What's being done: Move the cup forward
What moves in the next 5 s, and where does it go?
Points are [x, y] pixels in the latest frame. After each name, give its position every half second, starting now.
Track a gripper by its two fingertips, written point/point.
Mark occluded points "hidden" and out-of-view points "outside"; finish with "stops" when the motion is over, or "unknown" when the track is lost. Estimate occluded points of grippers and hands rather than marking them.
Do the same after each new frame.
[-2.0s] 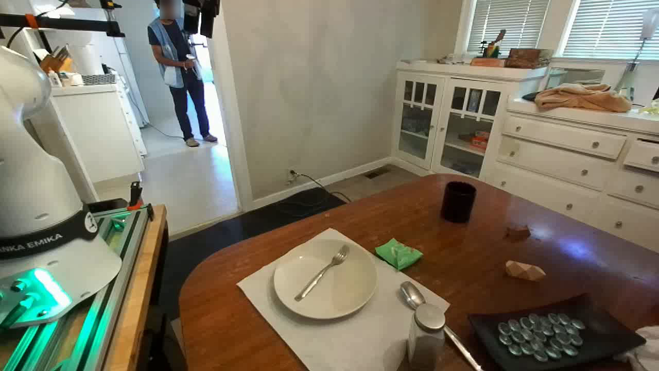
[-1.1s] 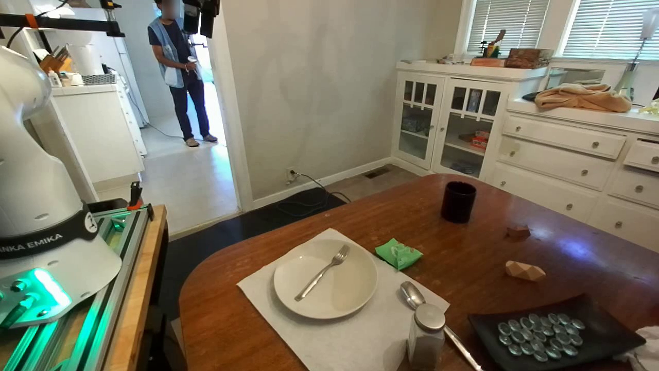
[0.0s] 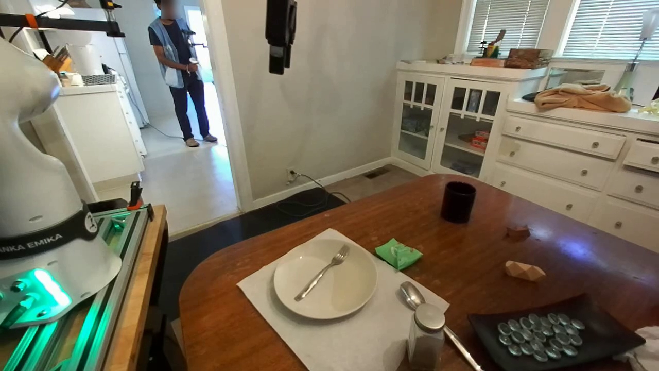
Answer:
gripper: [277, 74]/[283, 68] [312, 88]/[313, 80] [336, 83]/[333, 77] [467, 92]/[442, 83] [514, 123]/[485, 106] [504, 147]/[482, 127] [504, 148]/[483, 128] [496, 169]/[477, 148] [476, 183]/[461, 161] [470, 202]/[457, 179] [469, 208]/[458, 185]

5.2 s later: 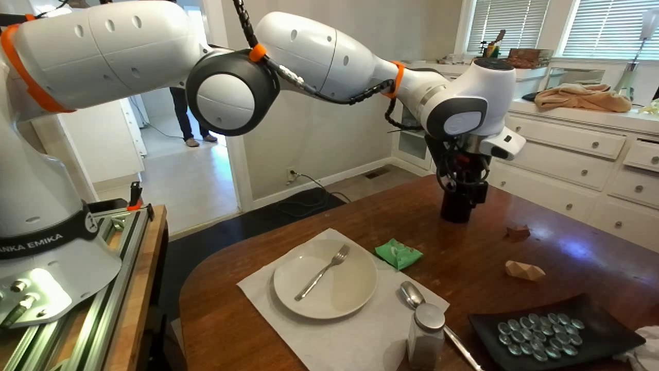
black mug: [457, 202] [458, 202] [458, 202] [456, 202] [452, 201] [448, 200] [448, 198] [448, 195] [448, 191] [440, 191] [420, 191]
gripper: [471, 208]/[460, 186] [476, 212]/[464, 191] [478, 201]/[466, 180] [476, 203]/[464, 181] [462, 208]/[454, 188] [456, 206]/[454, 200] [456, 207]/[455, 204] [459, 196]/[458, 195] [452, 191]/[452, 190] [446, 193]/[446, 191] [427, 193]/[426, 191]

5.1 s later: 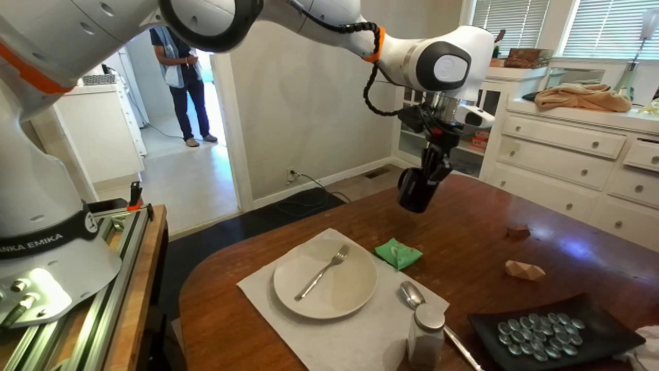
black mug: [417, 191] [414, 192] [411, 194] [404, 192] [394, 197] [389, 202] [378, 213] [359, 231] [347, 263] [338, 299] [325, 308]
gripper: [427, 193]/[426, 192] [426, 196]/[425, 195] [420, 192]/[418, 192] [408, 187]/[408, 186] [389, 194]/[390, 193] [386, 197]/[387, 196] [371, 209]/[373, 209] [342, 221]/[345, 220] [323, 272]/[328, 269] [305, 303]/[311, 300] [294, 306]/[299, 304]

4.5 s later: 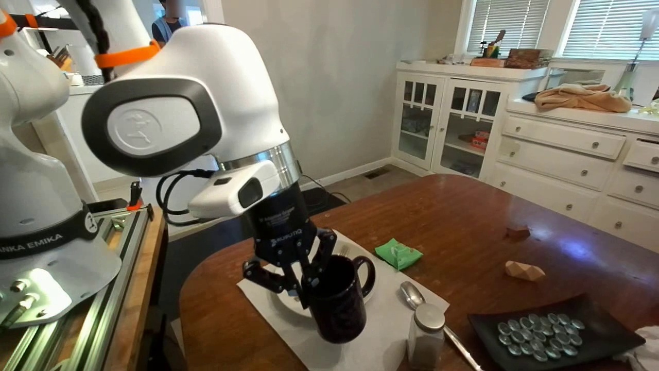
black mug: [339, 299] [326, 307] [303, 330] [294, 344] [306, 345] [322, 358] [341, 349] [355, 340] [353, 354] [354, 366] [354, 365]
gripper: [307, 302]/[312, 300] [294, 304]/[300, 303] [267, 325]/[274, 324] [254, 341]/[261, 340] [270, 344]/[278, 342] outside/[289, 368] outside [324, 343]/[330, 341] [313, 358]/[320, 357] [315, 370]/[322, 369] [318, 361]/[325, 360]

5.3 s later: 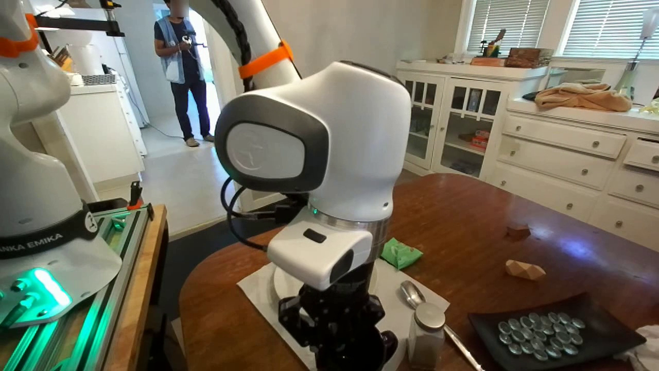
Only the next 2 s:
black mug: [353, 366] [369, 358] [376, 349] stops
gripper: [319, 363]/[325, 362] [335, 362]/[342, 361] [345, 350]/[351, 349] [334, 349]/[365, 343] [327, 341]/[384, 319]

